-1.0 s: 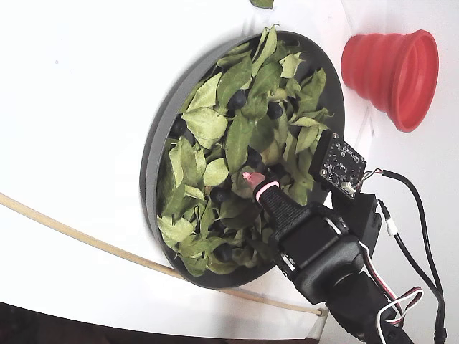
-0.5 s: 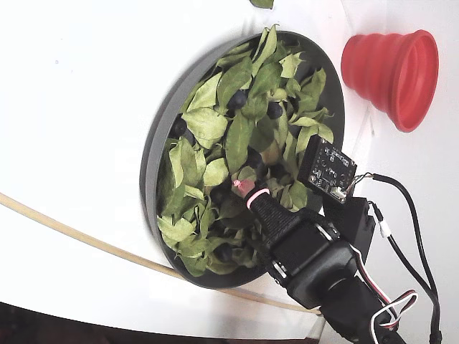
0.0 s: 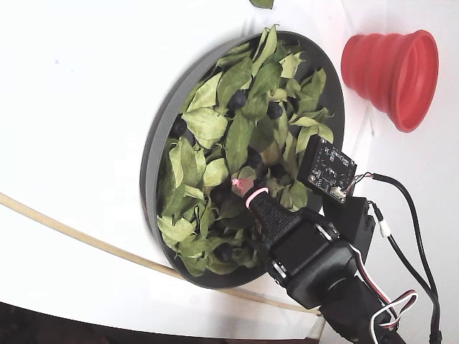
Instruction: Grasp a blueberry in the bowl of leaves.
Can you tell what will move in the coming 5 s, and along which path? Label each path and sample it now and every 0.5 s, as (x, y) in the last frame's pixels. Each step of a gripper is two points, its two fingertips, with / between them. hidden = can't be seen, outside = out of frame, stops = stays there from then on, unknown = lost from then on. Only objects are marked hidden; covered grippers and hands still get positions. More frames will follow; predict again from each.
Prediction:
long green leaf: (238, 142) (238, 142) (238, 142) (237, 143) (242, 142) (248, 141) (255, 140) stops
gripper: (258, 196)/(253, 191) (243, 203)/(237, 197) (231, 208)/(224, 200) (232, 198)/(225, 190) (228, 198)/(221, 190) (227, 198)/(222, 194) (227, 200)/(224, 196) (227, 202)/(226, 201) (228, 202)/(228, 202) (247, 191)/(247, 191) (242, 200)/(236, 194)

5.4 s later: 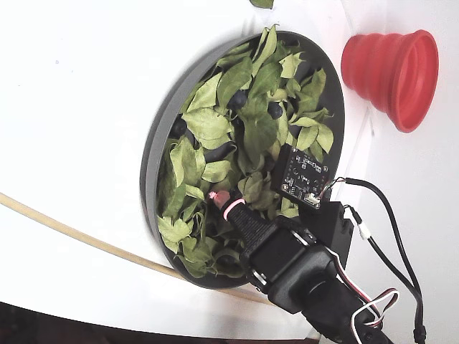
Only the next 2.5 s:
gripper: (239, 209)/(233, 203) (238, 208)/(232, 202) (224, 215)/(217, 209) (222, 214)/(217, 210) (227, 212)/(224, 210) (247, 205)/(245, 203)

